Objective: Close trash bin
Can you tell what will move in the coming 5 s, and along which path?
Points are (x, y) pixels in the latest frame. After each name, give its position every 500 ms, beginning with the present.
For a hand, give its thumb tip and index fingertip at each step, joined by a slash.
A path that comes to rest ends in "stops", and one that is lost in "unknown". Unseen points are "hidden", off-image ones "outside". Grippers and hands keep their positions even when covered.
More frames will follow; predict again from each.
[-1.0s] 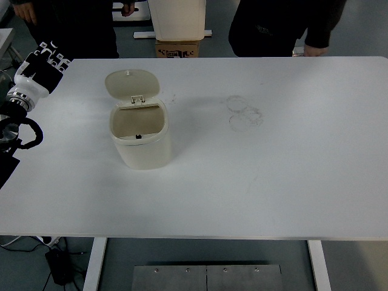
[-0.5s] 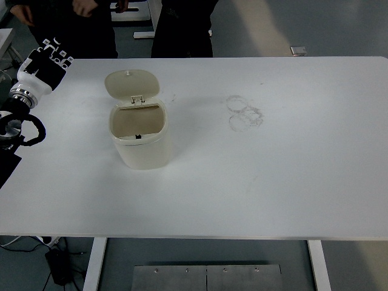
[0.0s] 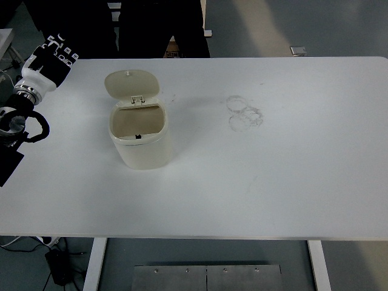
cream trash bin lid: (132, 85) (132, 85) (132, 85) (132, 85) (132, 85) (132, 85) (133, 87) (135, 100) (137, 111) (138, 118) (138, 118)
black and white robot hand: (68, 39)/(65, 34) (60, 14)/(58, 5) outside outside (126, 52)/(126, 25) (138, 85)/(135, 61) (133, 105)/(133, 76) (131, 130)/(135, 102) (134, 142)/(138, 114) (133, 152)/(138, 126) (131, 150)/(135, 124)

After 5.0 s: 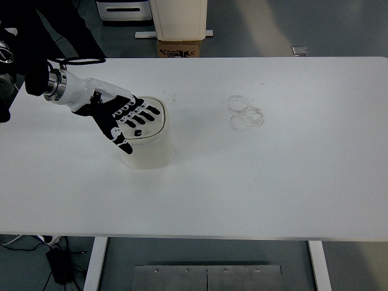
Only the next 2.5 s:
black and white robot hand: (131, 153)/(135, 127) (133, 85)/(132, 66) (117, 28)/(111, 16) (88, 22)/(85, 7) (71, 31)/(68, 20) (73, 40)/(69, 32)

